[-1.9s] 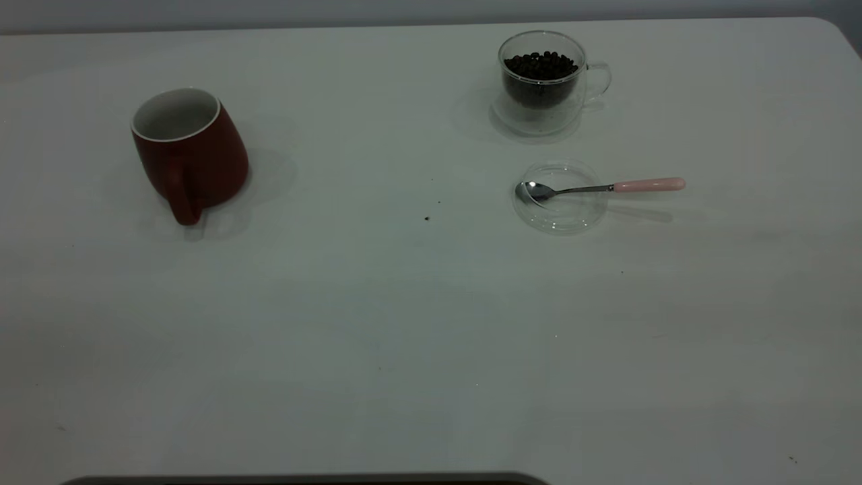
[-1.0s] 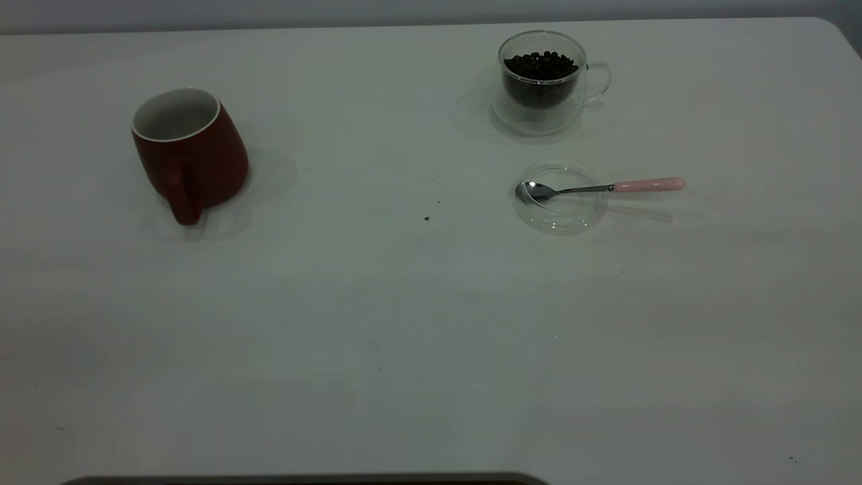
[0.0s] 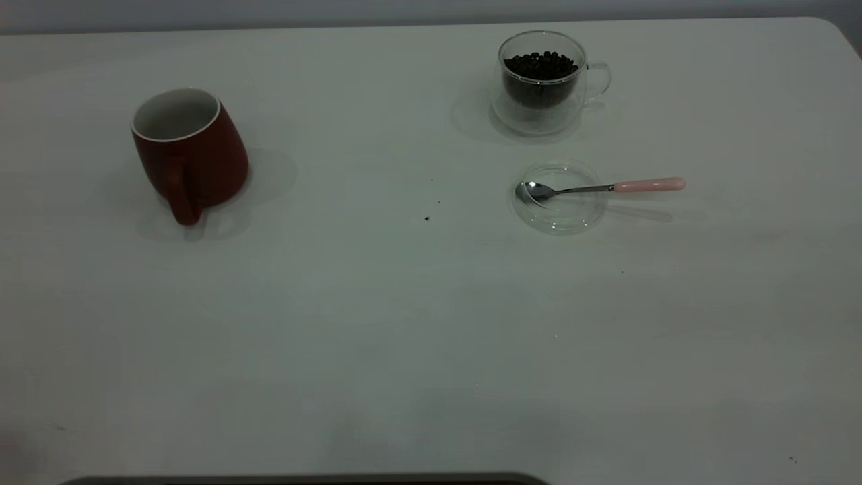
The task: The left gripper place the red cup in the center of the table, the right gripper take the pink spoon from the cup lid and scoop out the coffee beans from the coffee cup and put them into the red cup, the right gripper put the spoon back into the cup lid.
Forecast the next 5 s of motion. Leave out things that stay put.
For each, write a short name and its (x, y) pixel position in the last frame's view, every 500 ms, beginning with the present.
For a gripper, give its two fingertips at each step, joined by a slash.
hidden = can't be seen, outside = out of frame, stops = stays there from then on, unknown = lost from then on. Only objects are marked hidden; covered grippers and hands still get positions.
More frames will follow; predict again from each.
red cup: (190, 154) (190, 154) (190, 154) (190, 154) (242, 152) (307, 151) (367, 153) (387, 154) stops
robot's left gripper: outside outside outside (71, 114)/(76, 162) (139, 119)/(141, 164) (252, 113)/(250, 159) (333, 117)/(335, 165) (205, 48)/(241, 84) outside outside outside

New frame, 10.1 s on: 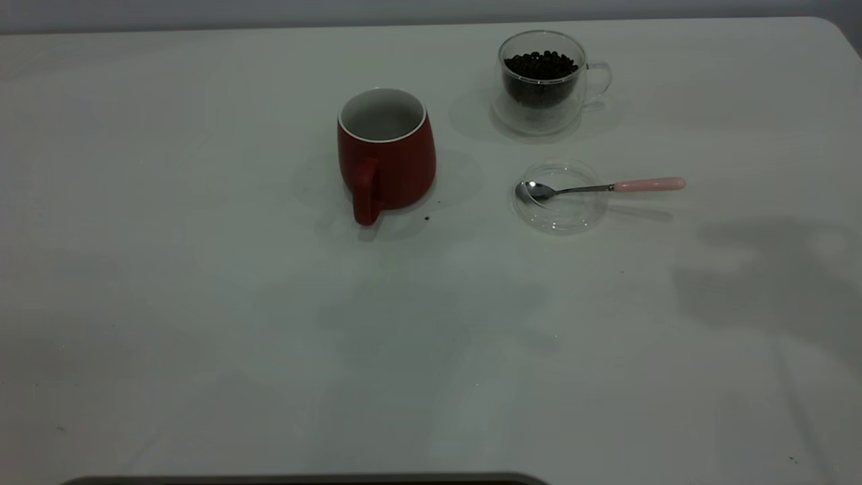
pink-handled spoon: (601, 189) (601, 189) (601, 189) (601, 189) (601, 189) (600, 187) (598, 171) (607, 120) (617, 69) (609, 31) (598, 36)
robot's right gripper: outside (718, 19)/(769, 68) (697, 120)/(740, 171) (671, 163)/(704, 214) (645, 164)/(674, 212) (621, 161)/(649, 205) (625, 175)/(638, 194) (635, 164)/(641, 170) (666, 85)/(672, 91) outside (634, 31)/(640, 36)

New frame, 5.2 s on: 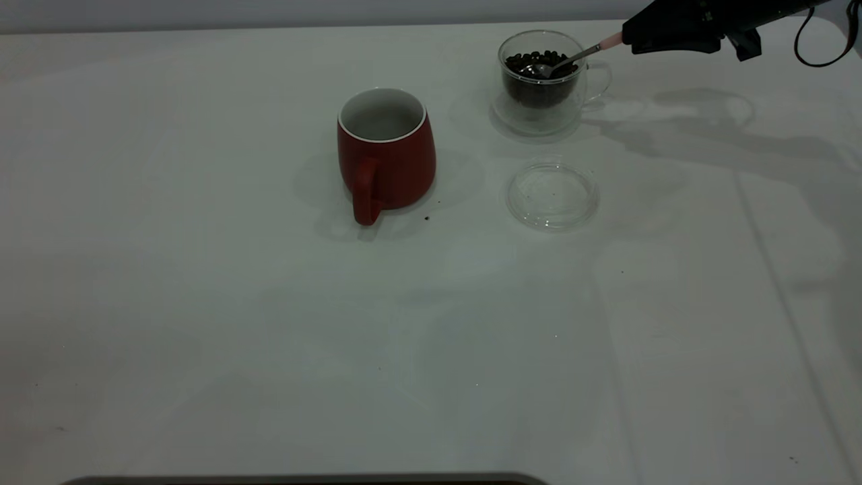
pink-handled spoon: (594, 50) (601, 45) (608, 39) (605, 36) (562, 31) (496, 43) (461, 68) (459, 62) (475, 20) (548, 85) (620, 169)
robot's right gripper: (628, 39)/(633, 45) (634, 37)/(637, 45) (655, 33)/(657, 42) (654, 39)/(654, 49) (623, 18)/(624, 28) (533, 26)/(536, 36) (502, 54)/(506, 63) (505, 62)/(509, 64) outside (615, 73)/(619, 83) (660, 170)/(663, 180)

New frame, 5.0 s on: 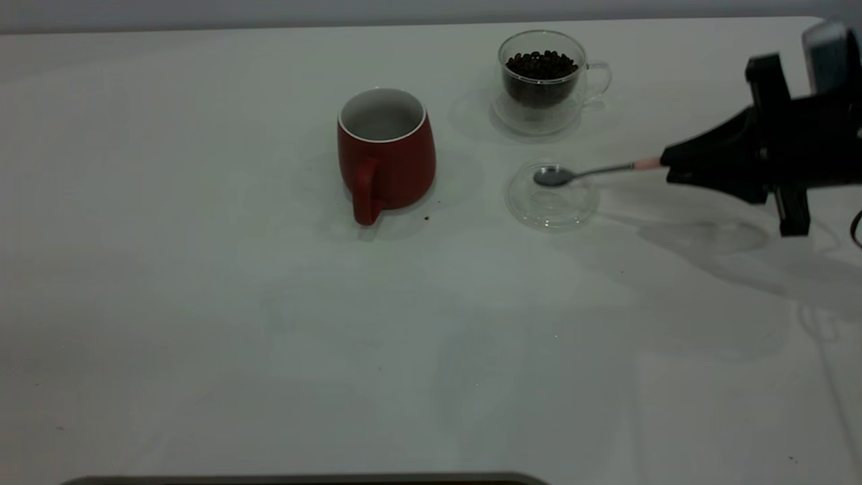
pink-handled spoon: (621, 168) (613, 176) (593, 186) (581, 187) stops
robot's right gripper: (661, 163)/(664, 173) (650, 177)/(653, 186) (629, 187)/(632, 196) (618, 193)/(621, 202) (612, 184)/(632, 227) (663, 142)/(698, 184) (842, 86)/outside outside outside outside outside

